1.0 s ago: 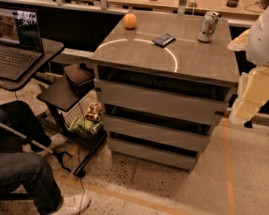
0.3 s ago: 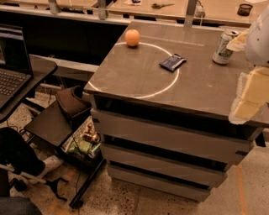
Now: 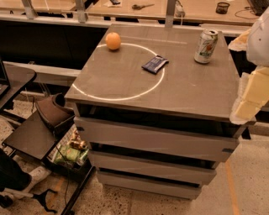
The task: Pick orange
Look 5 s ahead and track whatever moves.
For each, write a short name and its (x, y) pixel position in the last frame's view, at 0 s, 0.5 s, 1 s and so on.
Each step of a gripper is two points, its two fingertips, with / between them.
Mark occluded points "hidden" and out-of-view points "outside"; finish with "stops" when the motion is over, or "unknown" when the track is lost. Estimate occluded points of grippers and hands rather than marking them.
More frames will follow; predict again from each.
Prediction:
orange: (113, 41) (87, 49) (64, 68) stops
robot gripper: (236, 120)/(230, 46) (236, 120)/(230, 46) (236, 120)/(230, 46) (200, 111)/(207, 40) (165, 102)/(185, 34) (131, 91)/(160, 28) (100, 75)/(132, 23) (96, 70)/(126, 22) (86, 68)/(115, 25) (75, 70)/(103, 31) (65, 74)/(92, 39)

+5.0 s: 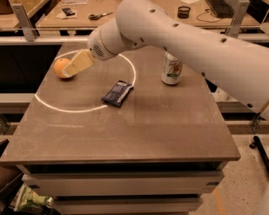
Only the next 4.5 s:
orange: (64, 68) (64, 68) (64, 68) (64, 68) (64, 68) (62, 69) (60, 69) (60, 68) (63, 64) (64, 61)
robot gripper: (65, 74)/(92, 39) (58, 76)/(84, 44) (52, 78)/(78, 47) (47, 81)/(73, 53) (48, 83)/(72, 57) (49, 81)/(67, 59) (50, 79)/(63, 62) (51, 76)/(61, 62) (54, 71)/(63, 58) (55, 68)/(65, 55)

